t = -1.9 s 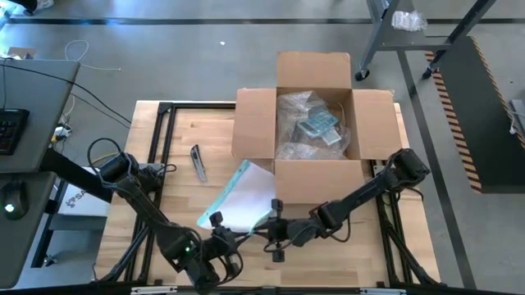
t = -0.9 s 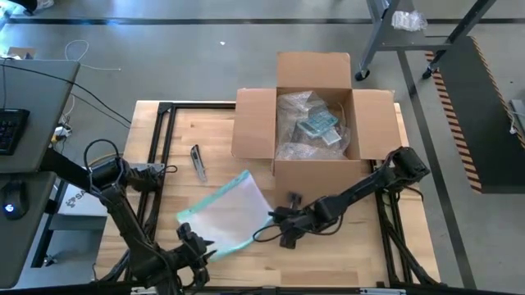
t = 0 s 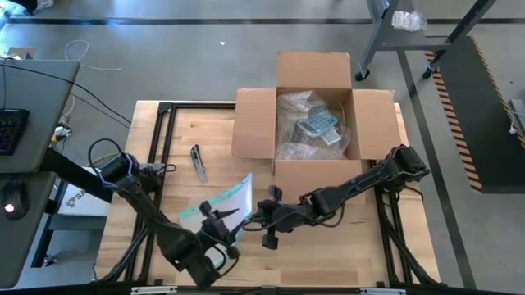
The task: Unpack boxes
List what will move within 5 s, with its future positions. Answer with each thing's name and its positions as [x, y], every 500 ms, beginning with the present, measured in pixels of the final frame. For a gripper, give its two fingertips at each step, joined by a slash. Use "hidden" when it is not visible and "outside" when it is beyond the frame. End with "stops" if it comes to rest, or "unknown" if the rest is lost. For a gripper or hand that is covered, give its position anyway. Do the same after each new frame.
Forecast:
white mesh zipper pouch with teal trim: [219, 218] [220, 215] [222, 214] [226, 210] [231, 209] [235, 208] [231, 212] [226, 217] [225, 217] [224, 215] [235, 220]
robot's left gripper: [239, 210]/[245, 220] [244, 216]/[250, 223] [244, 226]/[247, 231] [246, 215]/[249, 220] [225, 226]/[226, 228] [224, 226]/[226, 230] [219, 216]/[219, 217] [223, 210]/[223, 210] [217, 212]/[217, 212] [221, 217]/[221, 217] [231, 221]/[231, 221]
robot's right gripper: [250, 218]/[250, 218] [252, 218]/[252, 218] [256, 220]/[256, 220] [257, 220]/[257, 220] [270, 219]/[270, 219] [271, 225]/[271, 225] [272, 225]/[272, 225] [291, 229]/[287, 215] [310, 173]/[311, 158] [303, 117]/[308, 106] [299, 112]/[300, 107]

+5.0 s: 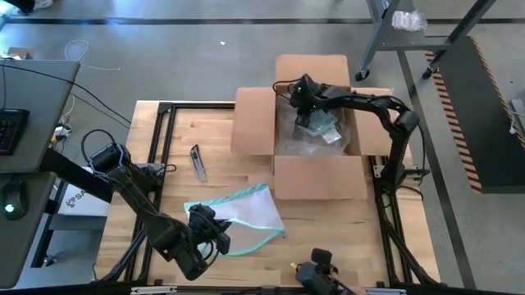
open cardboard box: [314, 127] [316, 129] [317, 130] [317, 130] [317, 130] [317, 130] [317, 130] [317, 130] [317, 143] [317, 152] [317, 152]
clear bubble wrap sheet: [305, 125] [287, 109] [264, 97] [227, 104] [221, 119] [221, 123] stops
small pale green printed box: hidden hidden [295, 120] [295, 120] [295, 120] [295, 120] [295, 120] [295, 120] [291, 139] [289, 151] [292, 149]
teal calculator: [317, 122] [318, 123] [319, 125] [319, 125] [319, 125] [319, 125] [319, 125] [319, 126] [319, 139] [318, 148] [319, 147]
black packaged pen: hidden hidden [293, 144] [293, 144] [293, 144] [293, 144] [293, 144] [293, 144] [296, 161] [299, 172] [301, 171]
small gray box with white border: [330, 134] [331, 136] [331, 137] [331, 137] [331, 137] [331, 137] [331, 137] [331, 137] [329, 144] [328, 148] [329, 149]
round blue item: hidden hidden [308, 160] [308, 160] [308, 160] [308, 160] [308, 160] [308, 160] [318, 174] [325, 183] [326, 183]
robot's right gripper: [299, 112]/[300, 107] [289, 101]/[289, 101] [246, 60]/[246, 60] [217, 70]/[217, 70] [237, 116]/[239, 105] [288, 137]/[284, 124] [304, 123]/[307, 113] [297, 127]/[300, 116] [301, 148]/[302, 138] [293, 158]/[290, 144] [291, 161]/[290, 149]

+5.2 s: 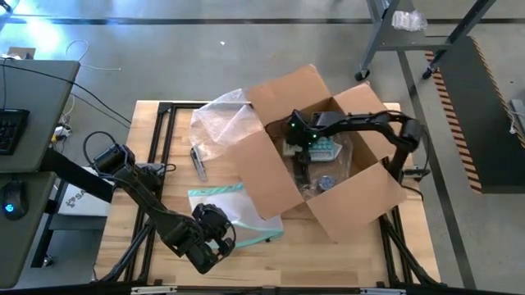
white mesh zipper pouch with teal trim: [235, 216] [233, 220] [225, 222] [207, 236] [205, 231] [205, 229] [199, 231] [197, 231] [203, 234] [211, 237] [212, 232]
small pale green printed box: [294, 148] [291, 173] [255, 246] [216, 226] [214, 218] [212, 215] [204, 209] [201, 208] [205, 210] [211, 209] [211, 205]
black packaged pen: [302, 170] [301, 167] [300, 166] [298, 163] stops
robot's left gripper: [231, 223]/[231, 223] [229, 226]/[229, 226] [226, 217]/[226, 217] [223, 233]/[223, 233] [216, 239]/[216, 239] [216, 239]/[216, 239] [212, 243]/[212, 243] [212, 240]/[212, 240] [215, 243]/[215, 243] [204, 234]/[204, 234] [209, 228]/[209, 228]
robot's right gripper: [295, 156]/[295, 143] [295, 182]/[294, 165] [260, 269]/[249, 252] [230, 234]/[231, 213] [248, 237]/[244, 222] [245, 237]/[243, 229] [228, 228]/[227, 224] [234, 242]/[227, 233] [225, 233]/[221, 227] [223, 226]/[223, 226] [244, 230]/[244, 229]

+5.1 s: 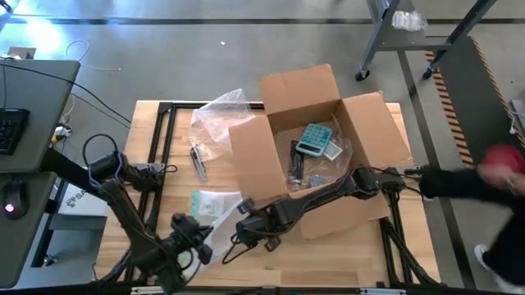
white mesh zipper pouch with teal trim: [212, 231] [217, 219] [217, 212] [216, 210] [216, 207] [215, 211] [214, 217] [212, 218] [209, 219] [209, 219] [200, 223]
small pale green printed box: [211, 204] [212, 200] [214, 193] [215, 190] [215, 187] [218, 190] [222, 195] [222, 196] [219, 197] [214, 197] [206, 199]
teal calculator: [313, 140] [313, 140] [313, 140] [317, 135] [321, 129] [305, 172] [273, 228] [243, 230] [218, 229] [212, 224] [202, 223]
black packaged pen: [296, 161] [296, 161] [296, 161] [297, 158] [299, 155] stops
robot's left gripper: [213, 227]/[213, 227] [221, 221]/[221, 221] [219, 214]/[219, 214] [220, 211]/[220, 211] [220, 212]/[220, 212] [219, 222]/[219, 222] [218, 222]/[218, 222] [219, 222]/[219, 222] [221, 231]/[221, 231] [216, 234]/[216, 234] [206, 244]/[206, 244]
robot's right gripper: [251, 227]/[249, 225] [289, 185]/[284, 177] [310, 146]/[309, 138] [306, 158]/[304, 144] [311, 140]/[311, 138] [308, 158]/[308, 155] [287, 247]/[285, 245] [249, 241]/[248, 239] [220, 235]/[215, 228] [244, 241]/[233, 229] [237, 208]/[233, 194]

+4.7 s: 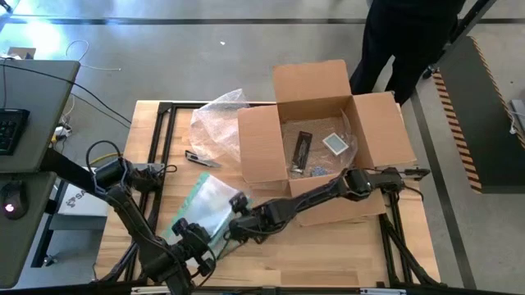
white mesh zipper pouch with teal trim: [205, 219] [197, 225] [197, 225] [202, 222] [215, 215] [217, 216] [230, 209] [232, 203] [235, 199] stops
small pale green printed box: [212, 197] [201, 200] [201, 200] [205, 199] [215, 196] [216, 197] [234, 194] [240, 193] [242, 190] stops
teal calculator: [207, 224] [199, 223] [199, 222] [204, 221] [219, 220] [221, 223] [231, 213] [232, 205] [234, 198] stops
robot's left gripper: [211, 239]/[211, 239] [206, 245]/[206, 245] [205, 246]/[205, 246] [205, 247]/[205, 247] [199, 238]/[199, 238] [212, 232]/[212, 232] [217, 220]/[217, 220] [209, 205]/[209, 205] [214, 194]/[214, 194] [218, 189]/[218, 189] [217, 189]/[217, 189]
robot's right gripper: [244, 222]/[235, 209] [236, 210]/[233, 197] [226, 202]/[224, 192] [230, 193]/[229, 190] [233, 184]/[232, 183] [239, 197]/[238, 194] [272, 187]/[266, 182] [303, 154]/[301, 147] [313, 140]/[316, 131] [304, 137]/[311, 128] [301, 138]/[307, 132]

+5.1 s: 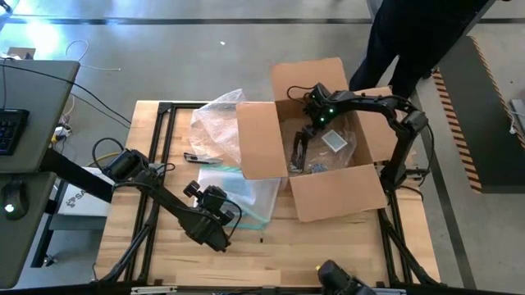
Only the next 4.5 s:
white mesh zipper pouch with teal trim: [239, 197] [239, 197] [239, 197] [239, 197] [239, 197] [239, 201] [239, 206] stops
small pale green printed box: [244, 188] [244, 188] [244, 188] [244, 188] [244, 188] [243, 191] [243, 195] stops
teal calculator: [236, 194] [236, 194] [236, 194] [236, 194] [236, 194] [237, 200] [237, 206] stops
black packaged pen: [299, 152] [296, 155] [294, 161] [295, 164] [295, 161] [291, 189] [287, 216] [272, 240] [240, 225] [235, 225]
small gray box with white border: [334, 141] [326, 140] [320, 142] [317, 144] stops
robot's left gripper: [217, 189]/[217, 189] [217, 189]/[217, 189] [217, 189]/[217, 189] [217, 189]/[217, 189] [217, 190]/[217, 190] [217, 190]/[217, 190] [218, 209]/[218, 209] [226, 216]/[226, 216] [229, 214]/[229, 214] [233, 223]/[233, 223]
robot's right gripper: [303, 136]/[310, 130] [294, 144]/[297, 141] [296, 147]/[297, 143] [290, 153]/[290, 150] [295, 144]/[295, 144] [305, 112]/[305, 112] [304, 169]/[304, 169] [265, 242]/[265, 242] [244, 225]/[244, 225] [239, 228]/[239, 228]

